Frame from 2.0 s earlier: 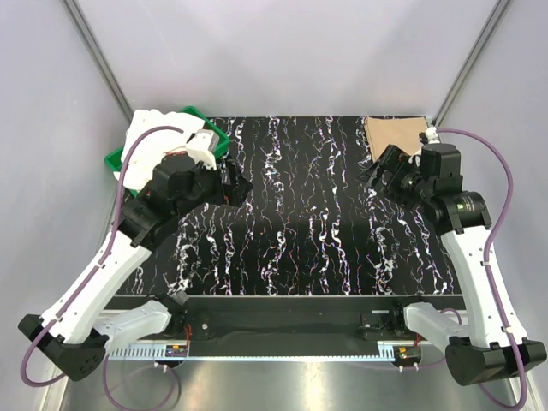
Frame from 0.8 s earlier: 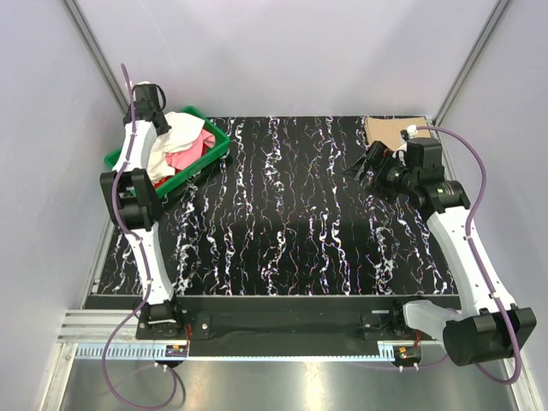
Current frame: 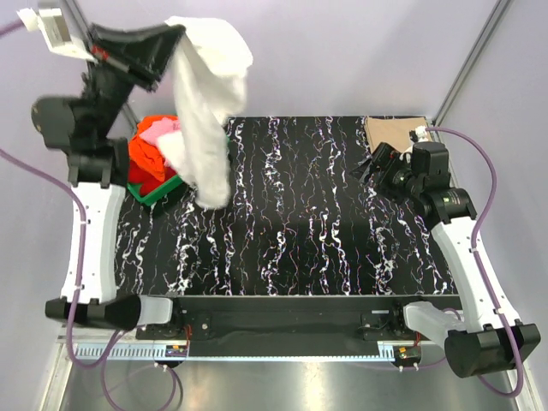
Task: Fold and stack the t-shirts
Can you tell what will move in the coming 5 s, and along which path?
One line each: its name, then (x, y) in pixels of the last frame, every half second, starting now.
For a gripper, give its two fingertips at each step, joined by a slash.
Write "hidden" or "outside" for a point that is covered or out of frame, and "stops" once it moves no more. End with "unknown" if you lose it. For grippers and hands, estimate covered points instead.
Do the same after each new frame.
white t-shirt with robot print: (207, 104) (286, 235) (287, 236) (286, 236) (285, 235) (289, 218) (297, 171) (297, 166) (296, 132) (304, 169) (301, 190)
robot's left gripper: (184, 24)/(184, 24) (284, 210)/(288, 210) (254, 214)/(271, 217) (240, 265)/(258, 266) (258, 266)/(263, 266) (269, 204)/(269, 204) (232, 157)/(232, 157) (224, 138)/(224, 138) (211, 118)/(211, 118) (214, 261)/(223, 257) (217, 249)/(231, 244)
robot's right gripper: (351, 174)/(373, 187) (360, 194)/(382, 211) (342, 215)/(358, 232) (298, 215)/(315, 217) (282, 226)/(297, 222) (307, 167)/(307, 167) (377, 117)/(377, 117) (385, 109)/(385, 109) (394, 80)/(394, 80) (367, 235)/(369, 236) (377, 239)/(384, 246)

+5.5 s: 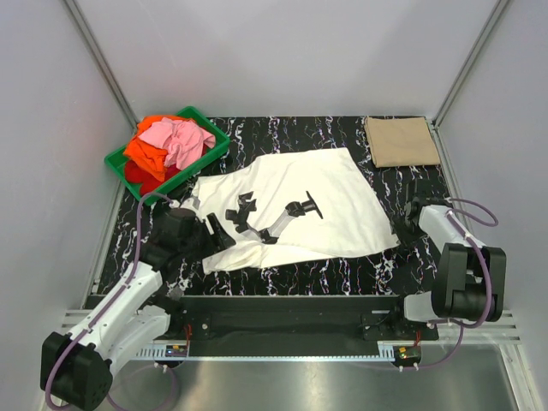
white t-shirt with robot print: (298, 211) (298, 211) (301, 211) (304, 213) (305, 215) (305, 215) (305, 215) (305, 215) (305, 215) (302, 211) (291, 196)
robot's left gripper: (217, 249)/(234, 242) (215, 248)/(231, 240) (190, 251)/(208, 238) (213, 253)/(229, 248) (217, 260)/(229, 250) (219, 281)/(224, 264) (216, 279)/(218, 262) (217, 276)/(219, 263) (219, 274)/(220, 268) (216, 230)/(216, 230) (167, 134)/(167, 134)
robot's right gripper: (395, 235)/(399, 242) (398, 237)/(398, 237) (411, 226)/(411, 226) (417, 228)/(417, 228) (416, 230)/(416, 230) (415, 231)/(415, 231) (415, 230)/(415, 230) (414, 230)/(414, 230) (413, 230)/(413, 230) (412, 220)/(412, 220) (455, 154)/(455, 154)

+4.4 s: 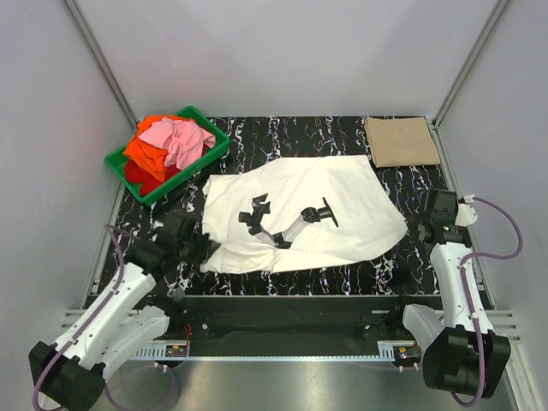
white t-shirt with robot print: (305, 215) (289, 195) (301, 199) (306, 176) (304, 80) (304, 159) (297, 180) (291, 194) (299, 194) (307, 197) (316, 158)
robot's left gripper: (217, 245)/(217, 245) (180, 139)/(180, 139) (116, 125)/(116, 125) (207, 65)/(207, 65) (146, 28)/(146, 28) (177, 195)/(177, 195) (199, 250)/(199, 250) (179, 209)/(179, 209) (77, 137)/(77, 137) (105, 85)/(105, 85) (187, 40)/(187, 40)
robot's right gripper: (412, 226)/(412, 226) (449, 157)/(449, 157) (465, 148)/(465, 148) (423, 84)/(423, 84) (478, 51)/(478, 51) (406, 193)/(406, 193) (394, 246)/(394, 246) (414, 220)/(414, 220) (477, 161)/(477, 161) (472, 129)/(472, 129) (453, 65)/(453, 65)

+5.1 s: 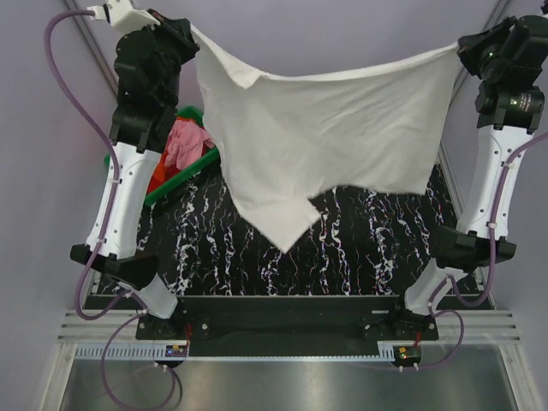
white t-shirt with robot print: (319, 133) (294, 115) (295, 171) (298, 201) (299, 205) (307, 197) (306, 180) (295, 158) (303, 140) (297, 137) (294, 157)
robot's left gripper: (182, 20)/(182, 20) (151, 20)/(151, 20) (178, 165)/(178, 165) (197, 224)/(197, 224) (199, 234)/(199, 234) (194, 227)/(194, 227) (126, 94)/(126, 94) (165, 18)/(165, 18) (167, 10)/(167, 10) outside (165, 28)/(165, 28)
robot's right gripper: (464, 40)/(464, 40) (484, 53)/(484, 53) (428, 188)/(428, 188) (403, 243)/(403, 243) (408, 247)/(408, 247) (423, 238)/(423, 238) (466, 131)/(466, 131) (465, 75)/(465, 75) (482, 60)/(482, 60) (483, 59)/(483, 59) (480, 78)/(480, 78)

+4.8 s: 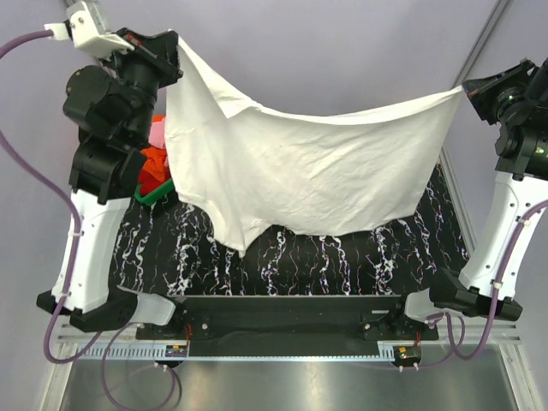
white t-shirt with robot print: (298, 157) (288, 157) (287, 164) (320, 154) (329, 69) (306, 139) (307, 173) (317, 195) (319, 201) (319, 206) (318, 199)
robot's left gripper: (169, 31)/(169, 31) (134, 31)/(134, 31) (117, 50)/(117, 50) (177, 20)/(177, 20) outside (174, 115)/(174, 115) (203, 210)/(203, 210) (201, 229)/(201, 229) (200, 245)/(200, 245) (204, 249)/(204, 249) (208, 220)/(208, 220)
robot's right gripper: (468, 83)/(468, 83) (486, 86)/(486, 86) (487, 105)/(487, 105) (468, 75)/(468, 75) (502, 32)/(502, 32) (451, 140)/(451, 140) (425, 233)/(425, 233) (423, 246)/(423, 246) (427, 256)/(427, 256) (424, 255)/(424, 255) (426, 235)/(426, 235)

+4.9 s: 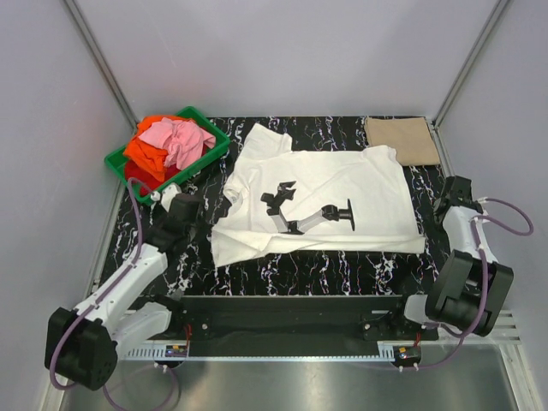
robot's left gripper: (208, 224)/(208, 224) (211, 211)/(211, 211) (230, 224)/(230, 224) (233, 199)/(233, 199) (240, 194)/(240, 194) (225, 190)/(225, 190) (203, 190)/(203, 190) (200, 233)/(200, 233) (206, 258)/(206, 258) (197, 255)/(197, 255) (195, 232)/(195, 232)
robot's right gripper: (427, 236)/(427, 236) (420, 226)/(420, 226) (463, 235)/(463, 235) (430, 235)/(430, 235) (421, 230)/(421, 230) (408, 231)/(408, 231) (419, 235)/(419, 235) (423, 242)/(423, 242) (427, 248)/(427, 248) (428, 248)/(428, 248) (425, 243)/(425, 243)

